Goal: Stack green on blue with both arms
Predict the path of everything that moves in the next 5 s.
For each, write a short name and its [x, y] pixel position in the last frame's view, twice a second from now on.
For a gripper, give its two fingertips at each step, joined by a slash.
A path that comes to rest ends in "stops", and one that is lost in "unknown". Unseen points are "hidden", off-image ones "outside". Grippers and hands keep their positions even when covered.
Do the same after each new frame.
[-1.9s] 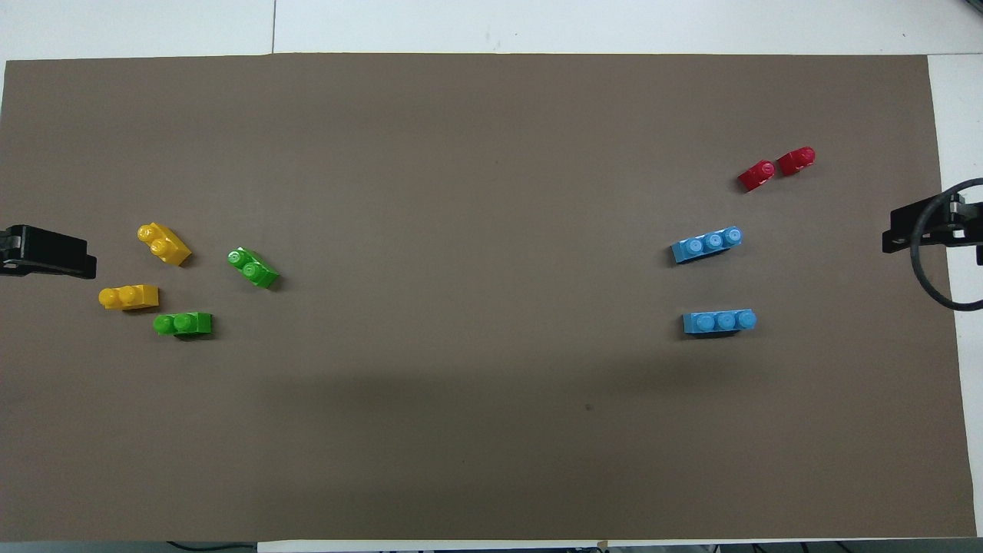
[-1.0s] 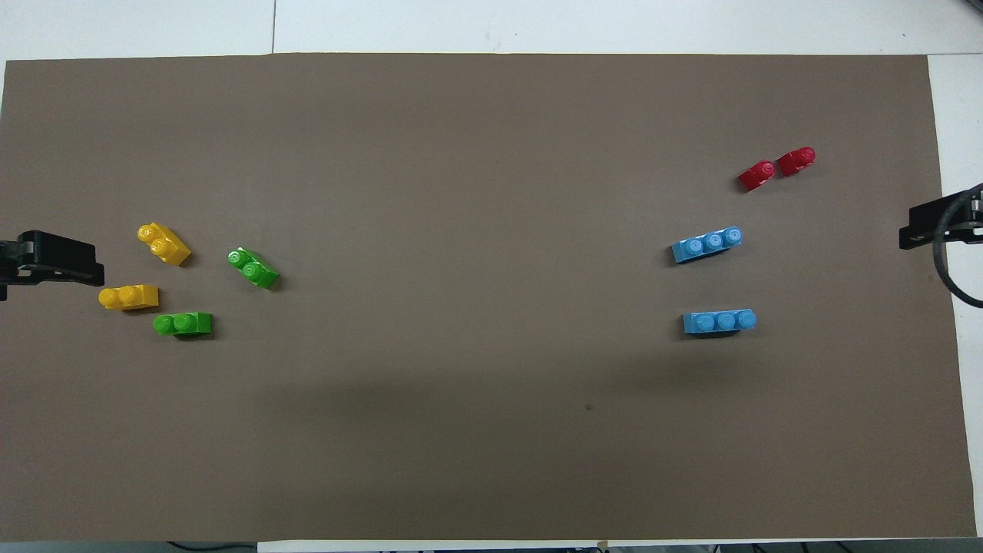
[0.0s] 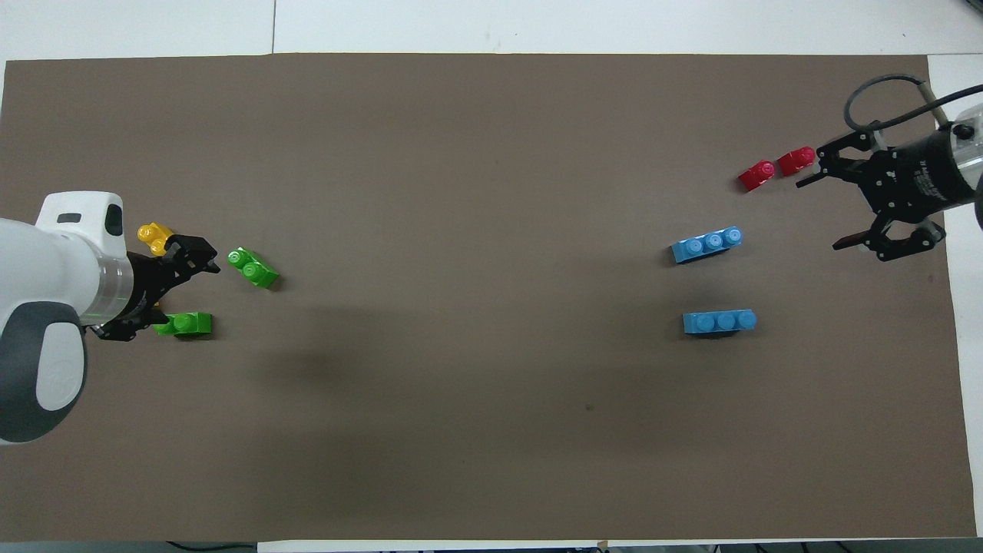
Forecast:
green brick: [252, 267] [252, 267] [252, 267] [252, 267] [252, 267] [248, 273] [247, 272] [228, 254] [225, 248] [277, 250] [364, 244]
long blue brick: [707, 244] [707, 244] [707, 244] [707, 244] [707, 244] [705, 243] [702, 241] [596, 243] [524, 250] [497, 272] [486, 284]
robot's left gripper: [210, 265]/[163, 313] [248, 241]/[213, 289] [251, 239]/[219, 285] [259, 247]/[227, 292] [253, 245]/[223, 286] [248, 255]/[234, 275] [246, 253]/[235, 269] [230, 241]/[218, 258] [231, 235]/[217, 254] [286, 239]/[275, 261] [355, 228]/[355, 252]
robot's right gripper: [834, 241]/[800, 185] [775, 251]/[751, 199] [761, 260]/[740, 211] [744, 252]/[725, 204] [731, 251]/[713, 205] [720, 249]/[709, 222] [706, 242]/[698, 224] [598, 251]/[593, 230] [518, 267]/[517, 246] [507, 291]/[506, 272] [498, 294]/[498, 274]

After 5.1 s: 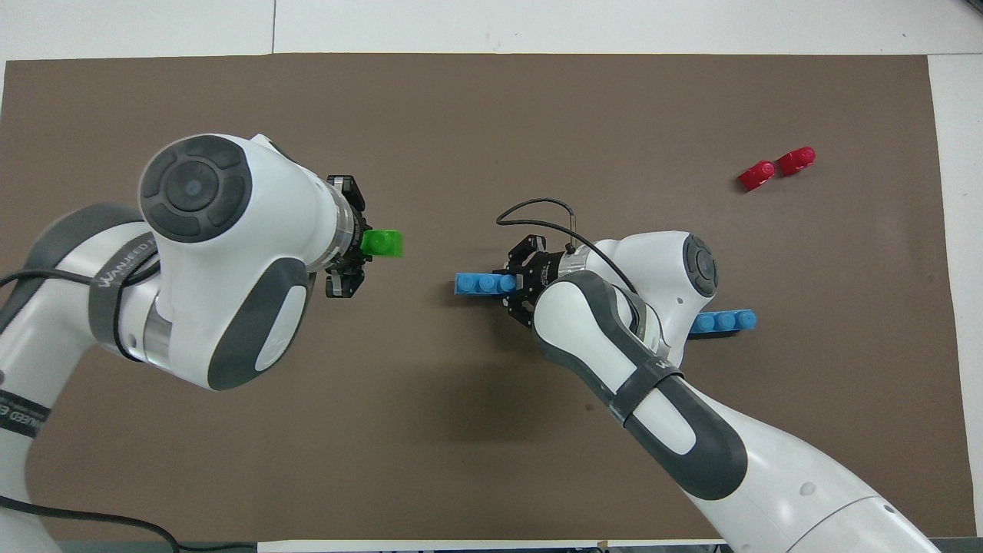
green brick: [373, 243] [416, 266] hidden hidden hidden hidden hidden [461, 292] stops
robot's left gripper: [364, 230]/[363, 254] [426, 258]/[426, 281] [444, 271]/[444, 292] [452, 279]/[452, 299] [455, 279]/[455, 300] [453, 275]/[452, 301] [412, 233]/[404, 293] [335, 210]/[316, 275] [207, 215]/[161, 275] [115, 247]/[36, 276] [92, 252]/[6, 280]
robot's right gripper: [498, 294]/[498, 275] [490, 300]/[490, 280] [489, 300]/[489, 280] [489, 300]/[489, 281] [489, 300]/[489, 281] [489, 300]/[489, 281] [487, 319]/[486, 284] [491, 328]/[487, 281] [560, 300]/[548, 253] [685, 262]/[655, 201] [893, 233]/[823, 199]

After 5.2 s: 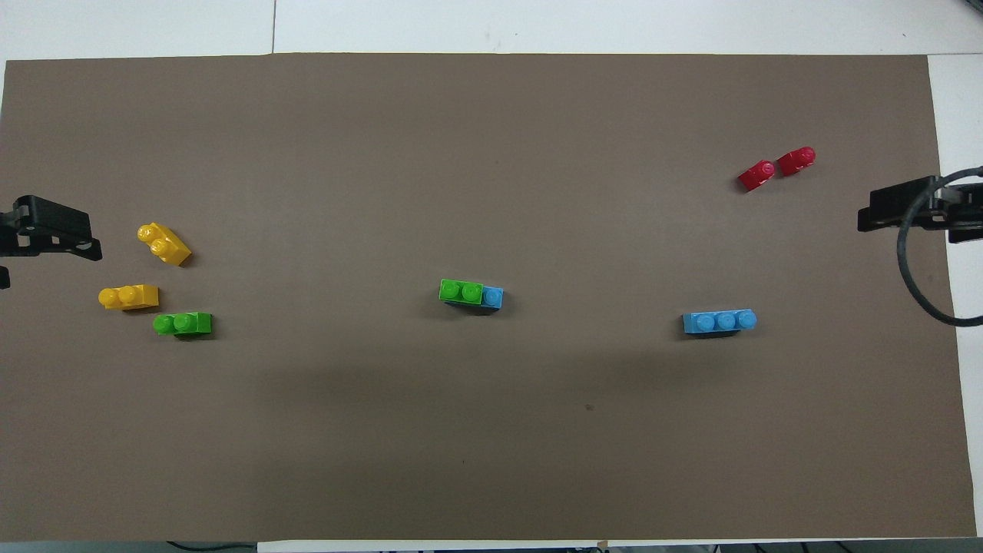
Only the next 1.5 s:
robot's left gripper: [90, 251]/[4, 278] [89, 237]/[2, 263] stops
robot's right gripper: [948, 230]/[863, 218] [963, 250]/[875, 244] [955, 260]/[869, 253] [970, 261]/[881, 253]

